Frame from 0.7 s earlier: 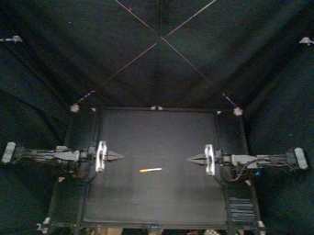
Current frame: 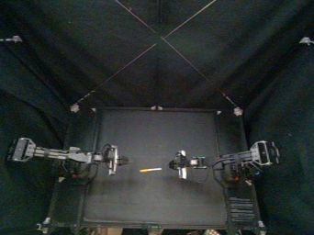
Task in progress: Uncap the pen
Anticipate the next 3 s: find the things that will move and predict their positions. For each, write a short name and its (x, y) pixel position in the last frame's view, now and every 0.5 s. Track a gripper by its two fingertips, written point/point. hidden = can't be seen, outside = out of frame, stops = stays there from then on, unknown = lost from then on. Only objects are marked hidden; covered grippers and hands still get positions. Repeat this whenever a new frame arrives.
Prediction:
robot's left gripper: (130, 162)/(130, 163) (133, 159)/(131, 171) (136, 160)/(134, 172) (140, 161)/(138, 173) (144, 161)/(143, 172) (144, 159)/(143, 170) (144, 161)/(144, 166)
robot's right gripper: (171, 171)/(171, 168) (163, 177)/(163, 166) (163, 177)/(164, 166) (163, 174)/(163, 170) (162, 170)/(162, 166) stops

